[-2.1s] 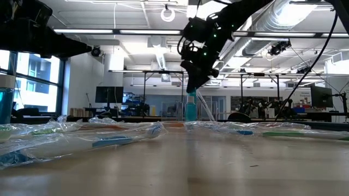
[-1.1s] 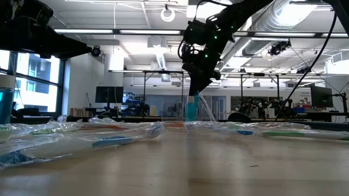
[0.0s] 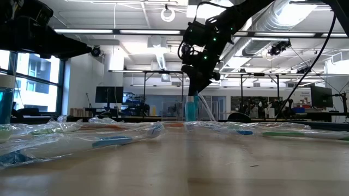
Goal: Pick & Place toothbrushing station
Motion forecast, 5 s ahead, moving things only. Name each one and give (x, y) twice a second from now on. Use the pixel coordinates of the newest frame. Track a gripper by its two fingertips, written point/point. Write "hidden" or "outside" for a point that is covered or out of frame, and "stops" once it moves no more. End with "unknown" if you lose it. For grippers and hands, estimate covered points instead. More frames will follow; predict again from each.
small blue mouthwash bottle: (194, 101) (193, 100) (195, 100) (196, 100) (196, 100) (195, 102) (193, 109) stops
robot's left gripper: (91, 52)/(86, 49) (91, 52)/(86, 49) (91, 52)/(86, 49) (91, 52)/(86, 49) (91, 52)/(86, 49) (91, 52)/(86, 49) (91, 52)/(86, 49) (91, 52)/(86, 49) (91, 51)/(86, 47) (93, 38)/(87, 33) (110, 50)/(105, 46)
robot's right gripper: (190, 96)/(193, 96) (188, 95)/(191, 95) (192, 94)/(194, 94) (193, 95)/(195, 95) (192, 95)/(196, 95) (191, 95)/(195, 95) (191, 94)/(195, 95) (186, 66)/(189, 69) (216, 67)/(218, 69) (240, 64)/(241, 63) (249, 61)/(250, 62)

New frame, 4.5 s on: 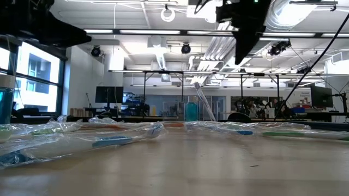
wrapped orange toothbrush: (110, 126) (110, 126) (110, 126) (110, 126) (110, 126) (110, 126) (110, 126) (108, 126) (107, 125) (118, 96) (137, 75)
robot's left gripper: (93, 38)/(87, 33) (110, 50)/(105, 46) (116, 95)/(111, 98) (119, 111)/(115, 112) (125, 110)/(121, 111) (125, 127)/(118, 131) (122, 130)/(116, 133) (115, 133)/(115, 133) (118, 128)/(118, 128) (128, 93)/(128, 93) (163, 39)/(163, 39)
robot's right gripper: (240, 64)/(241, 63) (249, 61)/(250, 62) (243, 58)/(241, 61) (241, 50)/(238, 53) (242, 49)/(239, 54) (242, 48)/(238, 52) (242, 48)/(238, 52) (242, 48)/(238, 52) (242, 49)/(239, 54) (242, 50)/(239, 54) (243, 52)/(240, 56)

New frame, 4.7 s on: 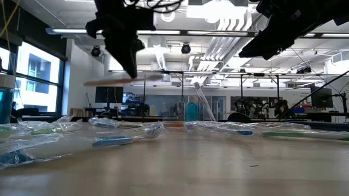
wrapped orange toothbrush: (123, 81) (145, 71) (168, 62) (177, 63) (177, 72) (178, 81) (178, 87) (178, 92) (178, 96) (182, 101) (182, 101)
robot's left gripper: (137, 74)/(137, 74) (174, 35)/(174, 35) (177, 41)/(177, 41) (173, 59)/(173, 59) (177, 63)/(177, 63) (179, 69)/(179, 69) (181, 75)/(181, 75) (180, 82)/(180, 82) (179, 86)/(181, 84) (180, 86)/(183, 83) (184, 58)/(187, 56)
robot's right gripper: (243, 51)/(240, 55) (243, 52)/(240, 56) (242, 51)/(239, 55) (241, 55)/(238, 59) (228, 58)/(227, 60) (229, 58)/(227, 60) (229, 59)/(227, 60) (229, 59)/(227, 61) (229, 60)/(227, 61) (231, 62)/(229, 64) (236, 71)/(235, 73)

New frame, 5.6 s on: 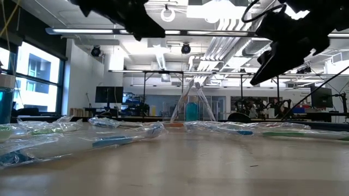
wrapped green toothbrush: (293, 133) (293, 133) (293, 133) (293, 133) (285, 132) (278, 121) (256, 83) (239, 48) (218, 47) (208, 57) (207, 72)
robot's left gripper: (164, 35)/(164, 32) (161, 38)/(160, 34) (161, 39)/(161, 35) (160, 40)/(160, 36) (157, 47)/(156, 44) (159, 43)/(159, 39) (159, 44)/(158, 40) (157, 45)/(156, 41) (160, 41)/(159, 37) stops
robot's right gripper: (257, 81)/(253, 83) (264, 73)/(257, 78) (270, 114)/(263, 115) (269, 134)/(261, 134) (258, 136)/(255, 136) (256, 130)/(256, 130) (235, 71)/(235, 71) (227, 33)/(227, 33) (216, 37)/(216, 37) (204, 49)/(204, 49) (202, 69)/(202, 69)

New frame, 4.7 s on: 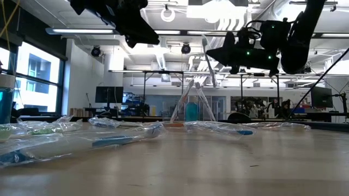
wrapped green toothbrush: (209, 62) (206, 81) (205, 82) (205, 87) (205, 91) (203, 93) (199, 96) stops
robot's left gripper: (159, 42)/(158, 38) (160, 41)/(159, 37) (159, 42)/(158, 38) (158, 44)/(157, 39) (157, 45)/(156, 41) (157, 45)/(156, 41) (155, 48)/(154, 44) (139, 58)/(137, 54) (109, 56)/(103, 49) (74, 26)/(62, 15) (27, 39)/(14, 30)
robot's right gripper: (206, 53)/(206, 53) (202, 72)/(202, 72) (200, 71)/(200, 71) (200, 79)/(201, 79) (200, 82)/(201, 82) (201, 84)/(202, 86) (203, 71)/(205, 76) (218, 34)/(214, 42) (220, 29)/(214, 37) (218, 31)/(214, 37) (218, 35)/(213, 42)

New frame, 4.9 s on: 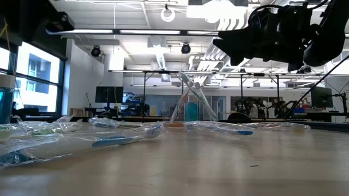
robot's left gripper: (28, 39)/(16, 31) (19, 34)/(4, 24) (30, 43)/(7, 28) (41, 47)/(12, 29) (28, 64)/outside (26, 74)/outside (27, 77)/outside (30, 77)/outside (28, 74)/outside (18, 87)/outside (23, 92)/outside

